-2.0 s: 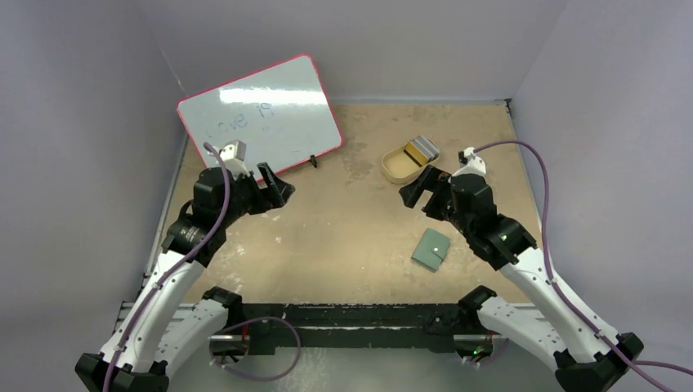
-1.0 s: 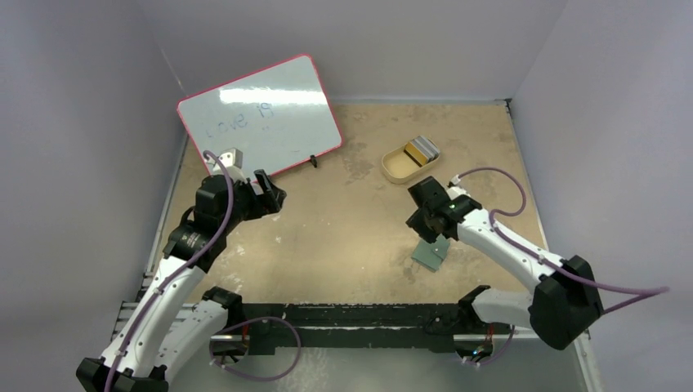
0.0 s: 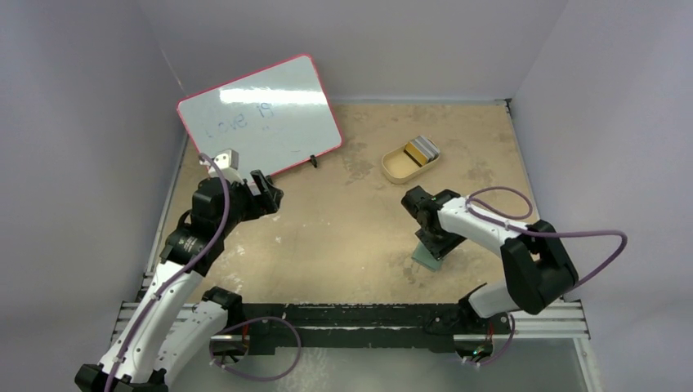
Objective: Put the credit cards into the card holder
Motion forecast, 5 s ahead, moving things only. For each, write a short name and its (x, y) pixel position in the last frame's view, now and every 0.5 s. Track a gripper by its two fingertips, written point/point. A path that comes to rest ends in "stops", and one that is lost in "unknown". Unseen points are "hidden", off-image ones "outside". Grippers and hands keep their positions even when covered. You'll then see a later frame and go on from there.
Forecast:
green card holder: (431, 249) (434, 248) (419, 236) (418, 235) (418, 235) (418, 235) (412, 234) (382, 228) (356, 225) (346, 228) (344, 233)
robot's left gripper: (255, 197)/(281, 191) (256, 197)/(281, 192) (256, 197)/(281, 192) (255, 198)/(280, 192) (255, 197)/(280, 192) (254, 197)/(279, 192) (254, 197)/(279, 192) (257, 200)/(280, 195) (281, 214)/(297, 208) (301, 218)/(314, 211) (308, 218)/(319, 211)
robot's right gripper: (430, 245)/(439, 256) (433, 246)/(433, 246) (414, 229)/(414, 229) (400, 220)/(410, 223) (416, 223)/(428, 228) (419, 231)/(427, 234) (424, 231)/(424, 231) (382, 219)/(382, 219) (356, 212)/(356, 212) (356, 222)/(356, 222) (347, 222)/(347, 222)

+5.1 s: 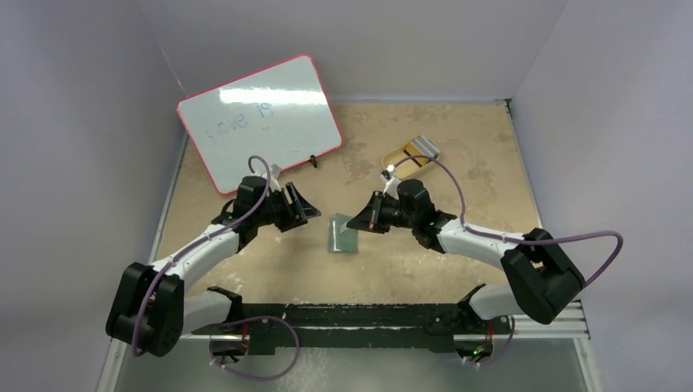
green card holder: (343, 234) (346, 233) (349, 233) (350, 233) (352, 233) (352, 226) (351, 217) (346, 216) (344, 226) (348, 233) (348, 239)
robot's left gripper: (308, 220)/(319, 213) (312, 223)/(322, 217) (322, 230)/(334, 223) (322, 231)/(333, 226) (327, 231)/(338, 226) (335, 230)/(340, 227) (337, 221)/(338, 221) (327, 207)/(328, 207) (326, 212)/(327, 212) (331, 220)/(332, 220) (329, 226)/(330, 226)
robot's right gripper: (348, 224)/(348, 224) (374, 233)/(374, 233) (380, 232)/(380, 232) (384, 234)/(384, 234) (386, 235)/(386, 235) (386, 236)/(386, 236) (379, 222)/(388, 225) (356, 211)/(371, 214) (335, 215)/(351, 217) (347, 221)/(357, 223) (363, 232)/(369, 233)

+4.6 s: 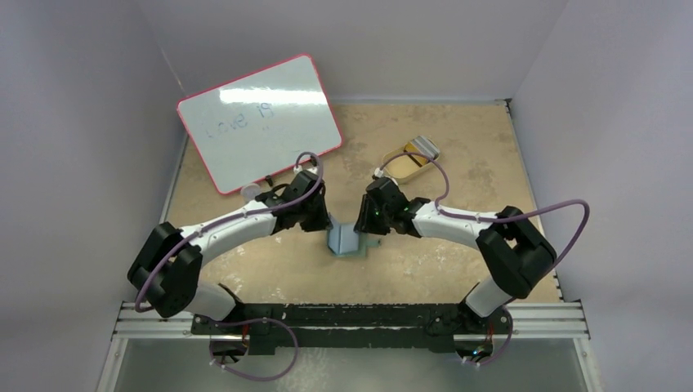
green card holder: (348, 240) (348, 238) (345, 239) (340, 239) (338, 239) (338, 240) (338, 240) (338, 240) (339, 239) (347, 232) (352, 226)
gold card with black stripe: (415, 154) (415, 154) (415, 154) hidden (415, 154) (415, 154) hidden hidden (421, 152) (403, 160) (360, 197)
robot's right gripper: (356, 229)/(364, 230) (363, 232)/(369, 232) (359, 195)/(367, 194) (396, 155)/(411, 152) (414, 150)/(430, 143) (414, 151)/(430, 144) (420, 148)/(429, 144) (424, 146)/(425, 145) (425, 143)/(425, 143) (407, 154)/(407, 154) (361, 195)/(361, 195)

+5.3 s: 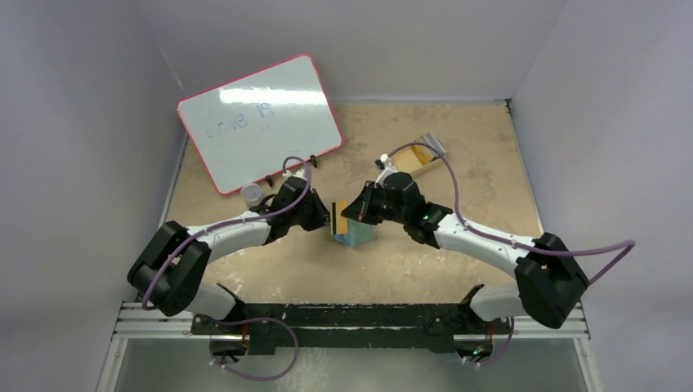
gold card with black stripe: (340, 218) (349, 222) (359, 227) (362, 230) (357, 232) (355, 231) (354, 227) (355, 229) stops
robot's left gripper: (334, 220)/(335, 219) (334, 220)/(334, 220) (332, 224)/(333, 223) (327, 230)/(328, 230) stops
robot's right gripper: (343, 212)/(343, 212) (351, 211)/(351, 211) (360, 215)/(360, 215) (364, 223)/(364, 223) (357, 226)/(357, 226) (357, 226)/(357, 226) (356, 220)/(356, 220) (356, 223)/(356, 223) (357, 225)/(357, 225) (357, 227)/(357, 227) (357, 231)/(357, 231)

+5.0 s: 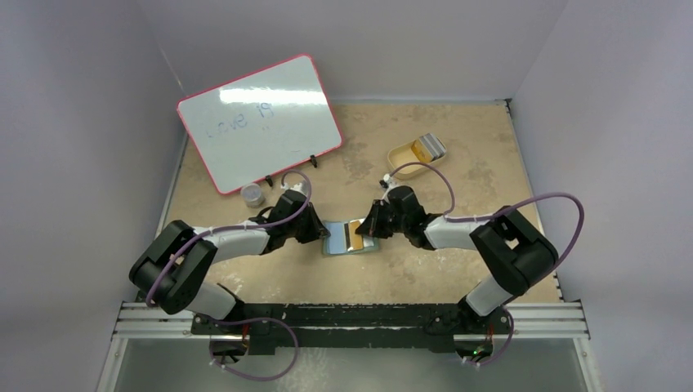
gold card with black stripe: (354, 235) (352, 236) (348, 237) (348, 237) (346, 237) stops
robot's left gripper: (327, 232)/(328, 232) (327, 233)/(328, 233) (328, 233)/(329, 233) (328, 233)/(330, 233) (329, 233)/(333, 231) (330, 233)/(334, 231) (331, 232)/(336, 231) (336, 230)/(339, 229) stops
robot's right gripper: (357, 231)/(357, 231) (352, 231)/(352, 231) (349, 232)/(353, 232) (352, 231)/(357, 232) (347, 232)/(351, 232) (343, 236)/(345, 236) (348, 238)/(350, 239) (351, 238)/(352, 238) (351, 237)/(352, 238) (349, 235)/(355, 236) (343, 233)/(354, 233)

